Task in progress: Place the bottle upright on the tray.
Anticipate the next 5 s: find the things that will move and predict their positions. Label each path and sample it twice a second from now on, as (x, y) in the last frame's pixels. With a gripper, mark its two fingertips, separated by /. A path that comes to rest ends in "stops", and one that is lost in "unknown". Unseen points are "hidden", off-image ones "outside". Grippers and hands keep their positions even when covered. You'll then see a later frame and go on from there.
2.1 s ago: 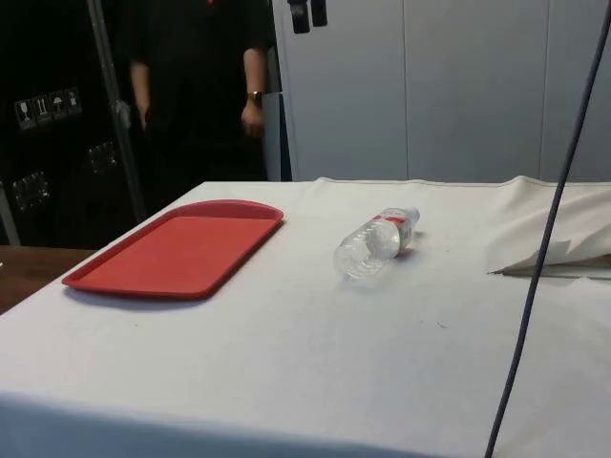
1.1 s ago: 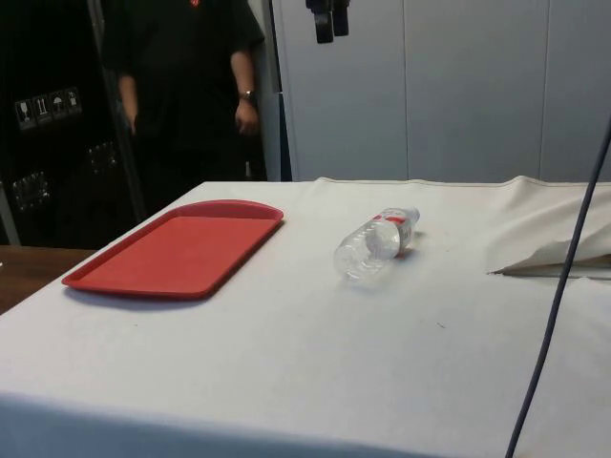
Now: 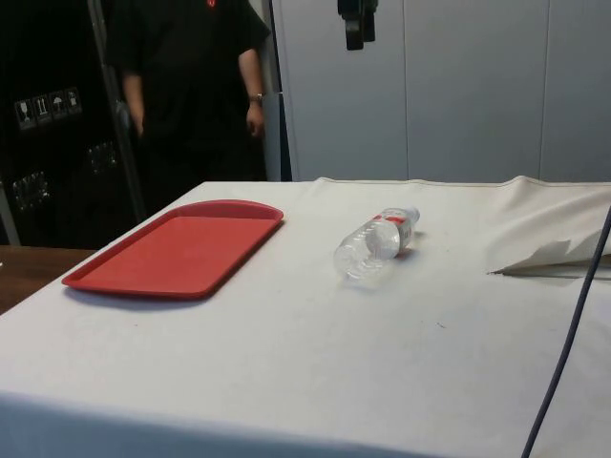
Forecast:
black two-finger gripper: (355, 49)/(368, 40) (357, 53)/(373, 45) (363, 58)/(382, 48) (369, 63)/(391, 52) (373, 67)/(398, 54) (372, 72)/(399, 58) (368, 83)/(398, 68) (364, 94)/(399, 77) (362, 101)/(401, 85) (360, 110)/(402, 93) (358, 121)/(403, 105)

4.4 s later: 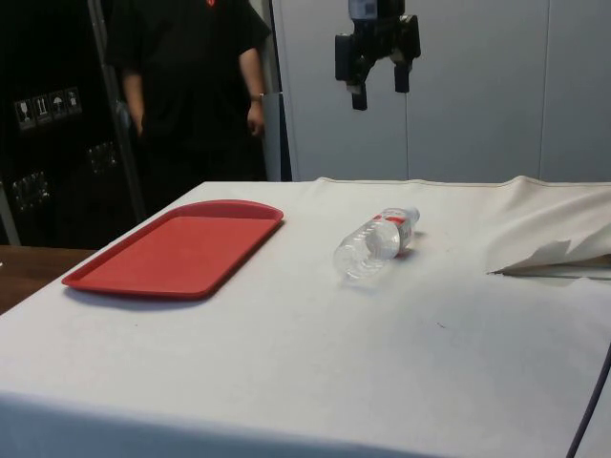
black two-finger gripper: (360, 108)/(402, 91) (358, 119)/(403, 102) (356, 130)/(404, 114) (354, 141)/(405, 126) (356, 147)/(408, 133) (359, 154)/(411, 141) (359, 157)/(413, 145) (356, 154)/(413, 145) (354, 156)/(412, 149) (353, 162)/(412, 158) (352, 167)/(412, 165)

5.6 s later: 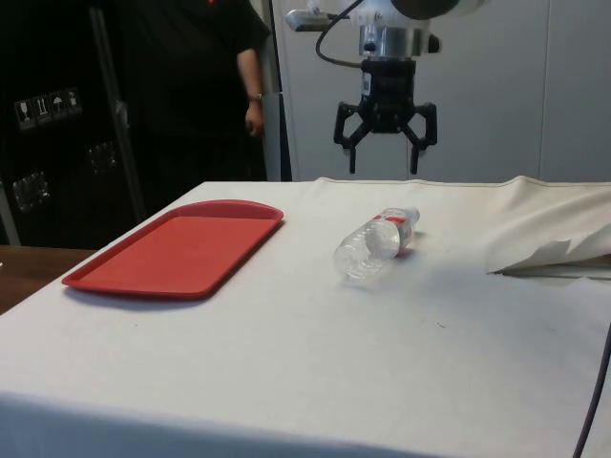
black two-finger gripper: (352, 172)/(413, 173) (352, 172)/(414, 174) (352, 172)/(414, 176) (354, 172)/(416, 177) (355, 172)/(417, 177) (358, 173)/(419, 180) (361, 175)/(420, 182) (365, 179)/(423, 187) (368, 184)/(425, 193) (371, 190)/(427, 200) (374, 193)/(428, 203)

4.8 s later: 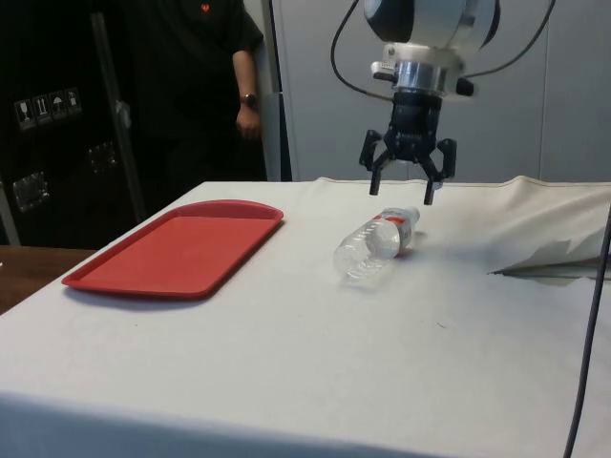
black two-finger gripper: (373, 194)/(428, 203) (374, 193)/(427, 202) (376, 191)/(427, 202) (377, 191)/(427, 203) (376, 196)/(426, 209) (374, 203)/(423, 215) (373, 208)/(421, 221) (369, 211)/(418, 225) (367, 216)/(414, 231) (364, 221)/(411, 236) (363, 224)/(411, 240)

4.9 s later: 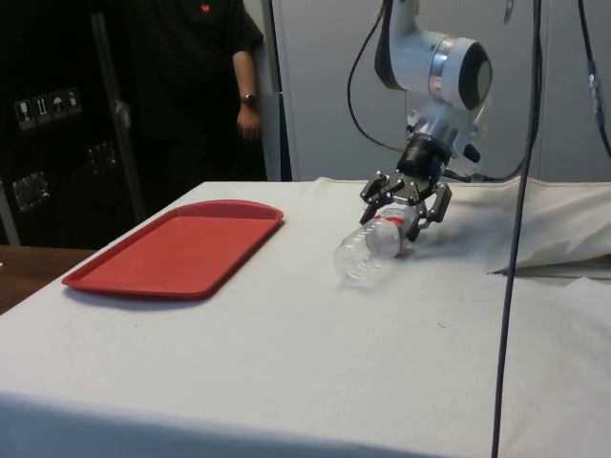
clear plastic water bottle: (377, 242) (377, 242) (377, 242) (371, 238) (366, 235) (364, 233) (355, 224) (340, 212) (323, 197) (305, 183) (285, 174)
black two-finger gripper: (363, 223)/(411, 239) (363, 225)/(411, 241) (364, 226)/(411, 242) (368, 226)/(401, 240) (370, 225)/(393, 237) (367, 223)/(390, 235) (359, 214)/(381, 227) (345, 200)/(367, 214) (328, 185)/(349, 199) (311, 171)/(331, 184) (291, 162)/(312, 174)

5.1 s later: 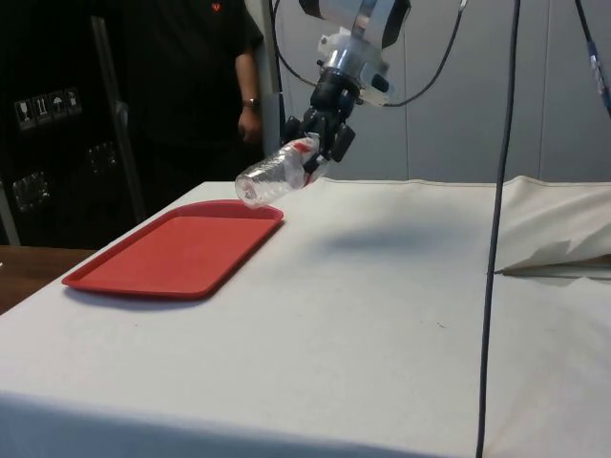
clear plastic water bottle: (281, 173) (267, 170) (254, 169) (242, 169) (231, 169) (220, 167) (205, 151) (200, 149) (196, 152) (192, 157) (186, 165)
black two-finger gripper: (287, 160)/(308, 172) (274, 158)/(295, 169) (261, 157)/(281, 167) (248, 157)/(268, 167) (236, 157)/(256, 166) (223, 155)/(244, 162) (209, 138)/(230, 146) (203, 134)/(224, 141) (197, 136)/(219, 142) (191, 140)/(213, 144) (183, 147)/(205, 150)

